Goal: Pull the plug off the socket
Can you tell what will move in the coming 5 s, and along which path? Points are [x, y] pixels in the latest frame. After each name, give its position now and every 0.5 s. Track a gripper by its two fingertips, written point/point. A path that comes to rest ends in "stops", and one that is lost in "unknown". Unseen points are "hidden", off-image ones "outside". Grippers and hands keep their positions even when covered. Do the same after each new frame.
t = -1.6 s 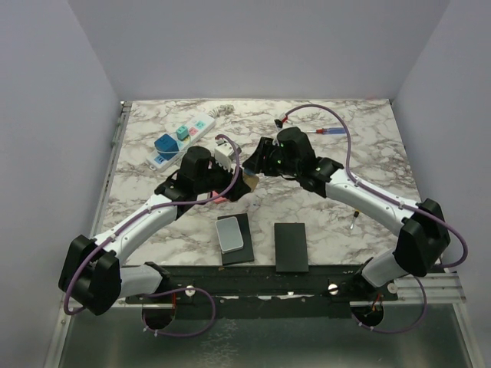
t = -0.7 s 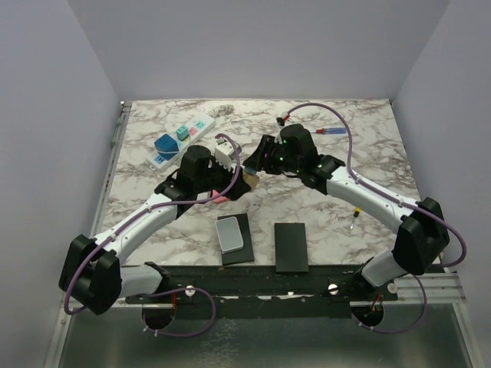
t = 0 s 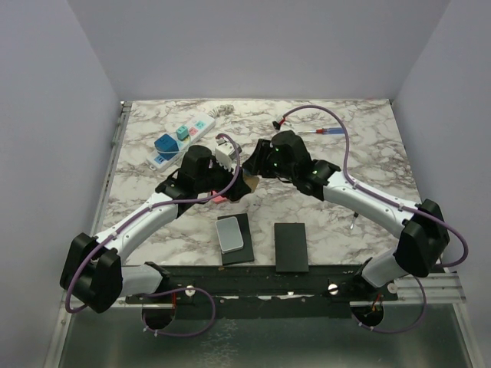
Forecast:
beige cube socket: [249, 182] [250, 182] [251, 182] [252, 182] [251, 182] [251, 182] [250, 183] [249, 184] [249, 183] [247, 180] [235, 166]
light blue plug: [249, 171] [251, 171] [252, 170] [253, 170] [254, 170] [254, 170] [253, 171] [252, 172] [258, 166] [265, 163] [271, 170]
robot's left gripper: [239, 181]/[250, 189] [242, 179]/[253, 187] [242, 179]/[253, 187] [242, 182]/[252, 189] [243, 181]/[253, 190] [242, 180]/[253, 189] [240, 182]/[251, 190] [240, 183]/[251, 191] [241, 183]/[251, 192] [241, 182]/[251, 192] [228, 164]/[239, 171]
robot's right gripper: [244, 166]/[255, 167] [249, 162]/[259, 163] [249, 163]/[259, 164] [247, 167]/[257, 168] [250, 165]/[260, 166] [250, 164]/[260, 166] [247, 168]/[257, 169] [246, 168]/[257, 170] [257, 158]/[267, 160] [260, 157]/[269, 160] [267, 163]/[278, 164]

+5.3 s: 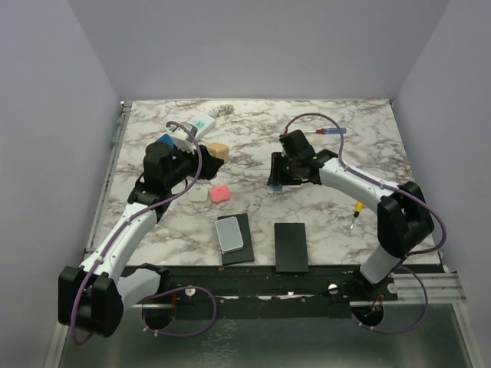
beige cube socket: [218, 153] [216, 152] [215, 152] [218, 150] [227, 145] stops
light blue plug: [277, 186] [281, 186] [285, 186] [287, 186] [287, 186] [287, 186] hidden hidden hidden hidden hidden
robot's left gripper: [211, 155]/[223, 160] [206, 155]/[219, 158] [206, 155]/[220, 159] [207, 155]/[220, 159] [216, 147]/[226, 146] [227, 154]/[235, 149] stops
robot's right gripper: [271, 183]/[282, 183] [280, 189]/[291, 188] [280, 192]/[292, 191] [276, 189]/[295, 187] [267, 170]/[284, 168] [233, 170]/[247, 165] [227, 170]/[242, 165] [225, 168]/[239, 163] stops

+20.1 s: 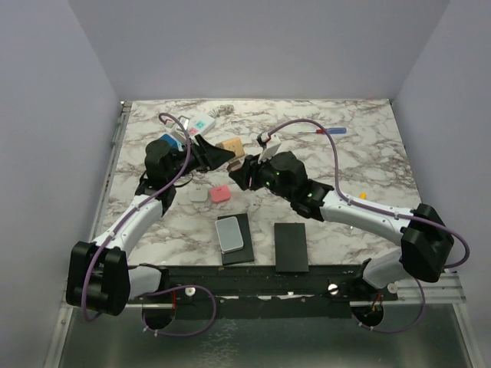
beige cube socket: [231, 149] [213, 130] [212, 132] [210, 137] [209, 141] [209, 141] [216, 145] [228, 153] [252, 173] [269, 193] [276, 199]
brownish pink plug: [236, 167] [244, 179] [249, 185] hidden hidden hidden hidden [305, 190] stops
robot's left gripper: [225, 152]/[232, 151] [207, 137]/[216, 135] [207, 137]/[216, 135] [202, 144]/[214, 144] [202, 147]/[214, 148] [203, 147]/[215, 148] [206, 148]/[218, 149] [220, 157]/[232, 158] [246, 176]/[254, 179] [262, 196]/[271, 197] [268, 201]/[278, 201]
robot's right gripper: [233, 173]/[242, 169] [241, 185]/[250, 180] [250, 190]/[259, 184] [292, 183]/[303, 182] [306, 187]/[317, 188] [301, 188]/[312, 189] [300, 189]/[311, 191] [296, 182]/[315, 184] [281, 173]/[298, 168] [282, 178]/[299, 175] [287, 181]/[304, 178]

